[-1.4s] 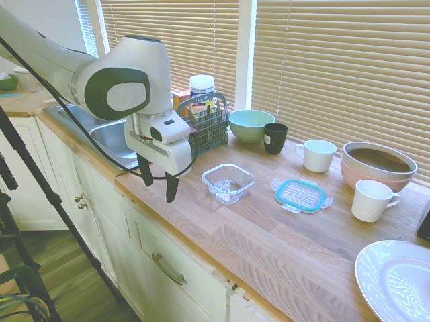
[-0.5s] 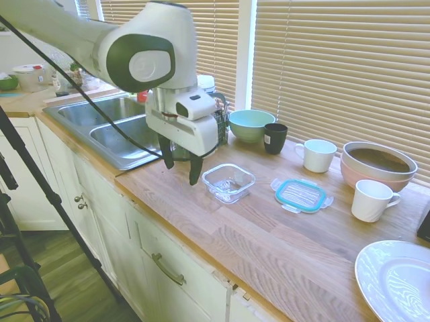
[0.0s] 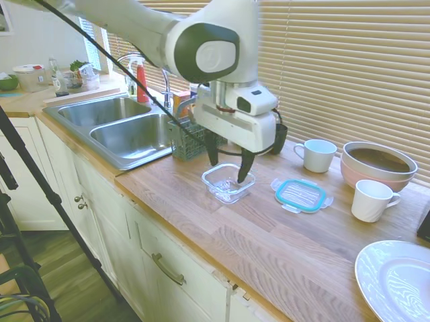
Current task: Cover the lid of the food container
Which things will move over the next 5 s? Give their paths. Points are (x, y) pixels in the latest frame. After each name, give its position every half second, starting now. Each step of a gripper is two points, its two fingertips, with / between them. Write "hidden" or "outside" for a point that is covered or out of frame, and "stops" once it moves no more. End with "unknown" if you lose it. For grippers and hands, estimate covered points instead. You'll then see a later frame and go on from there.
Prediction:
clear lid with teal rim: (301, 195) (301, 195) (301, 195) (301, 195) (301, 195) (301, 195) (300, 195) (300, 195) (296, 193) (291, 191) (283, 188)
robot gripper with black fingers: (214, 165)/(240, 182) (242, 168)/(269, 184) (269, 171)/(298, 186) (289, 173)/(319, 187) (297, 178)/(327, 192) (302, 187)/(331, 202) (301, 191)/(330, 206) (303, 191)/(331, 207) (299, 189)/(327, 205) (294, 185)/(319, 204) (285, 179)/(309, 198)

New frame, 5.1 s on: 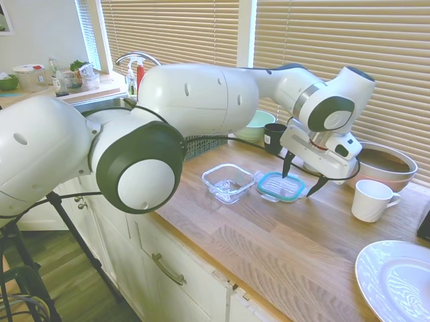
clear lid with teal rim: (281, 187) (278, 185) (275, 183) (272, 181) (271, 179) (270, 177) (274, 169) (280, 165) (286, 162) (291, 159) (287, 163)
robot gripper with black fingers: (283, 178)/(306, 197) (283, 179)/(303, 195) (284, 181)/(299, 194) (284, 183)/(295, 192) (286, 185)/(290, 190) (285, 184)/(289, 187) (290, 166)/(293, 169) (291, 156)/(294, 159) (292, 146)/(296, 149) (293, 139)/(296, 141) (287, 142)/(291, 144)

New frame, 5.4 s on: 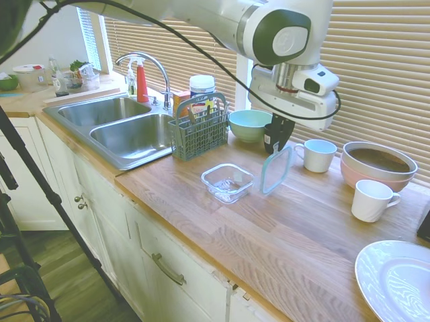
clear lid with teal rim: (277, 170) (247, 176) (240, 175) (244, 168) (253, 169) (258, 170) (264, 169) (265, 164) (258, 160) (245, 163) (235, 168)
robot gripper with black fingers: (275, 149)/(279, 151) (244, 156)/(248, 158) (235, 153)/(239, 155) (241, 146)/(246, 148) (253, 146)/(257, 148) (259, 145)/(263, 147) (265, 144)/(269, 146) (265, 140)/(269, 141) (253, 134)/(258, 136) (234, 138)/(239, 139) (220, 143)/(224, 145)

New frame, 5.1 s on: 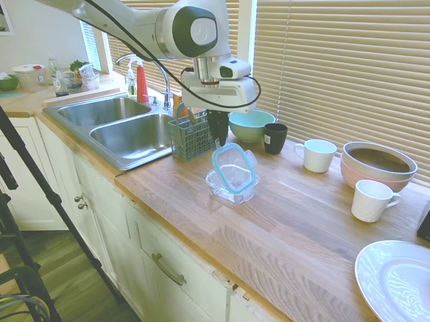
clear lid with teal rim: (234, 168) (235, 166) (242, 167) (245, 173) (244, 177) (244, 179) (243, 177) (243, 174) (243, 172) (246, 174) (248, 174)
square glass food container: (232, 184) (231, 183) (237, 184) (242, 184) (243, 184) (243, 183) (242, 181) (243, 179) (243, 177) (246, 178) (247, 178)
robot gripper with black fingers: (218, 144)/(222, 146) (218, 142)/(223, 144) (224, 145)/(229, 146) (223, 155)/(227, 157) (218, 163)/(223, 165) (217, 166)/(222, 168) (216, 165)/(221, 167) (218, 163)/(223, 165) (219, 160)/(224, 162) (223, 162)/(227, 164) (221, 161)/(229, 165)

